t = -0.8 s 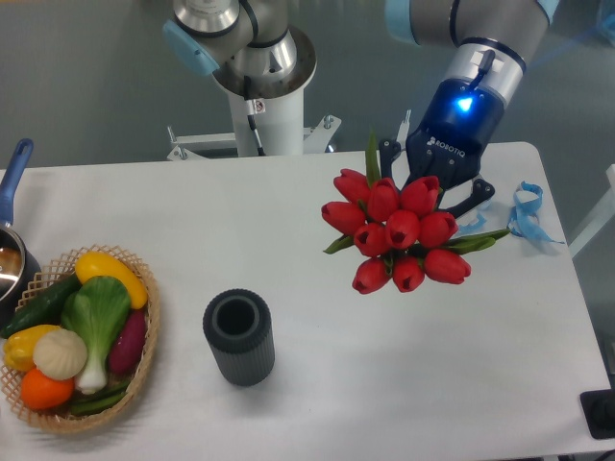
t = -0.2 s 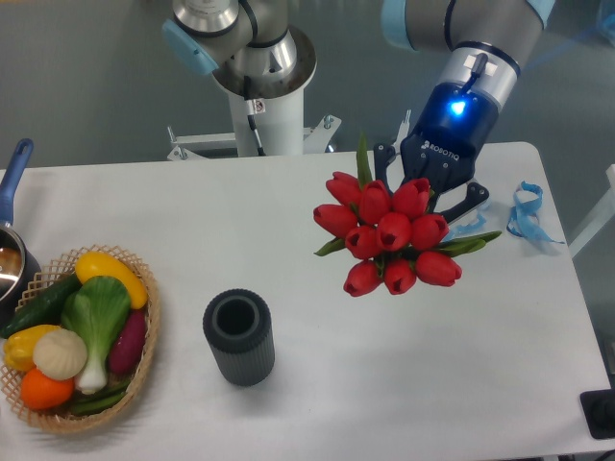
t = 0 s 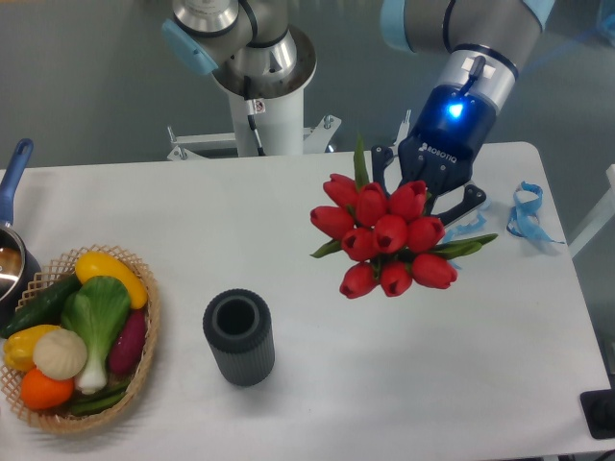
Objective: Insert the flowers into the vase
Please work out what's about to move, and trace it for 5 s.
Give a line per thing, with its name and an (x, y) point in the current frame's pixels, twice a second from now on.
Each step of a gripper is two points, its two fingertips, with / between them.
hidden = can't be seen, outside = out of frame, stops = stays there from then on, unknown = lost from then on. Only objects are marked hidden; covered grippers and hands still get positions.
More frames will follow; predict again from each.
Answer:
red tulip bouquet: (390, 238) (313, 244) (226, 208) (215, 223) (205, 238) (194, 253) (215, 280) (224, 302) (230, 309) (237, 313) (241, 315)
gripper: (403, 252)/(381, 241) (336, 272)/(315, 258) (249, 248)/(233, 230) (184, 249)/(173, 229) (189, 267)/(178, 248) (206, 287)/(194, 267) (228, 305)/(216, 287) (234, 320)/(222, 302) (240, 330)/(226, 311) (278, 336)/(239, 287) (293, 332)/(251, 286)

